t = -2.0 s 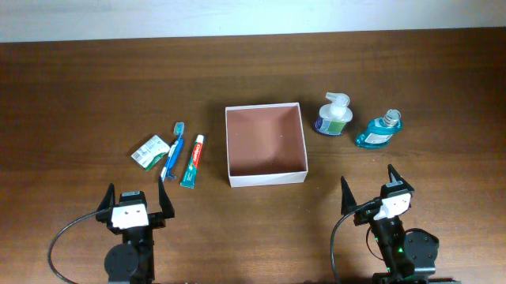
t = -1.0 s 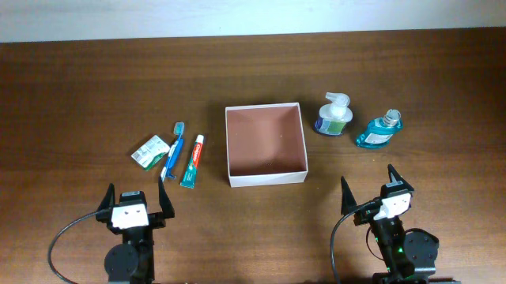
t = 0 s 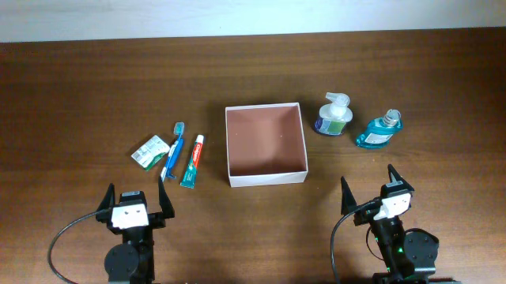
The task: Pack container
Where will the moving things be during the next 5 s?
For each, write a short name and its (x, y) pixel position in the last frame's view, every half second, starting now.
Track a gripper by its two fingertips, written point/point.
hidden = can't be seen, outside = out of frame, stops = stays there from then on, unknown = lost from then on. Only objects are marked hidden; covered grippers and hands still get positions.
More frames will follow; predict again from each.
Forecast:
robot's right gripper: (343, 178)/(383, 168) (343, 178)/(383, 168) (343, 178)/(383, 168) (343, 178)/(383, 168) (343, 178)/(383, 168) (347, 174)/(389, 164) (374, 145)/(422, 143) (375, 82)/(422, 80) (369, 97)/(414, 94) (401, 111)/(434, 118) (392, 115)/(417, 116)

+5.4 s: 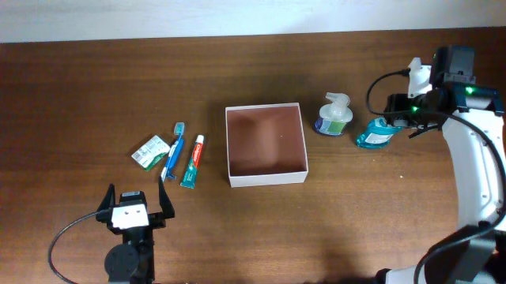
teal mouthwash bottle: (379, 132) (379, 132) (379, 132) (379, 132) (379, 132) (385, 127) (335, 117) (289, 99) (283, 104) (281, 107) (285, 113)
robot's right gripper: (383, 114)/(407, 115) (377, 112)/(399, 112) (376, 113)/(395, 113) (380, 113)/(391, 113) (381, 113)/(390, 113) (388, 106)/(396, 106) (336, 94)/(344, 92) (290, 80)/(298, 77) (280, 81)/(288, 79) (277, 85)/(285, 84) (278, 90)/(287, 88)

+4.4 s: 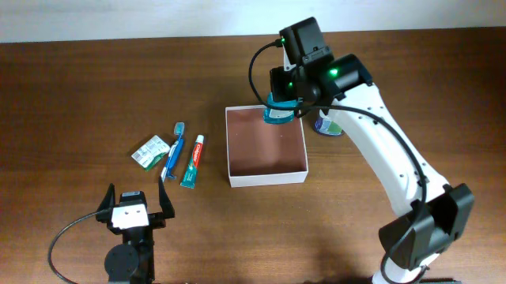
teal mouthwash bottle: (280, 106) (285, 113) stops
robot's right gripper: (278, 84)/(286, 82) (278, 90)/(286, 89) (277, 94)/(285, 92) (276, 93)/(284, 91) (276, 92)/(287, 89) (285, 79)/(301, 74) (350, 62)/(374, 61) (348, 91)/(375, 82) (334, 95)/(357, 86) (331, 105)/(350, 92) (328, 110)/(344, 99)

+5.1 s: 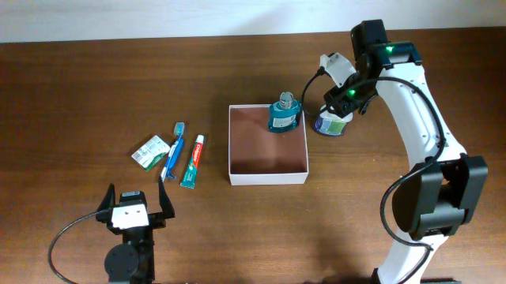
clear soap pump bottle: (334, 117) (332, 119) (338, 112) (327, 110) (304, 111) (274, 105) (266, 98) (269, 100) (260, 108) (253, 112) (249, 113)
robot's right gripper: (330, 109)/(342, 100) (333, 107)/(340, 102) (338, 101)/(345, 97) (346, 91)/(353, 86) (316, 100)/(322, 94) (266, 90)/(271, 84) (251, 76)/(255, 69) (246, 82)/(249, 76) (238, 88)/(241, 83) (231, 90)/(234, 85) (228, 94)/(231, 89)

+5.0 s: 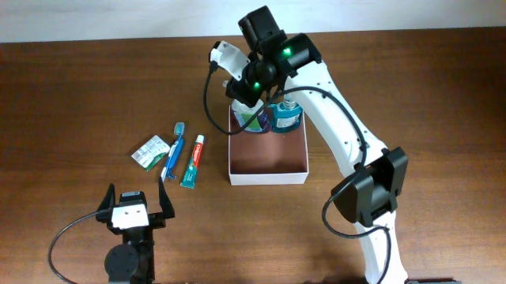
clear soap pump bottle: (249, 113) (247, 116) (250, 119) (256, 121) stops
robot's left gripper: (115, 184)/(158, 178) (115, 184)/(158, 178) (115, 184)/(158, 178) (115, 184)/(158, 178) (115, 184)/(158, 178) (115, 184)/(158, 178) (115, 184)/(158, 178) (99, 181)/(145, 171) (84, 135)/(138, 134) (113, 74)/(159, 85) (119, 112)/(156, 125)
robot's right gripper: (228, 94)/(231, 89) (227, 98)/(230, 92) (223, 105)/(232, 88) (222, 105)/(235, 84) (311, 35)/(346, 20) (385, 32)/(424, 28) stops

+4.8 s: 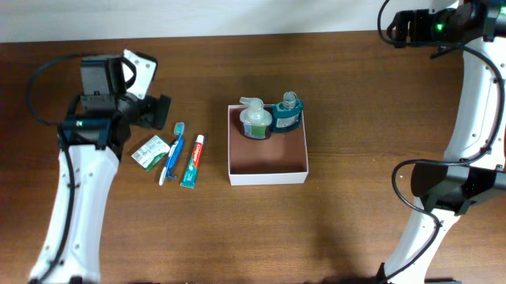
green and white packet: (150, 152) (150, 152) (150, 152) (151, 153) (151, 153) (151, 152) (157, 152) (158, 144) (164, 111) (213, 107) (233, 118)
robot's left gripper: (120, 90)/(162, 103) (124, 127)/(155, 140) (135, 136)/(162, 150) (140, 144)/(165, 157) (140, 149)/(159, 158) (138, 150)/(157, 159) (155, 151)/(168, 159) (152, 148)/(163, 154) (154, 98)/(166, 105) (207, 101)/(217, 111) (240, 114)/(246, 129)

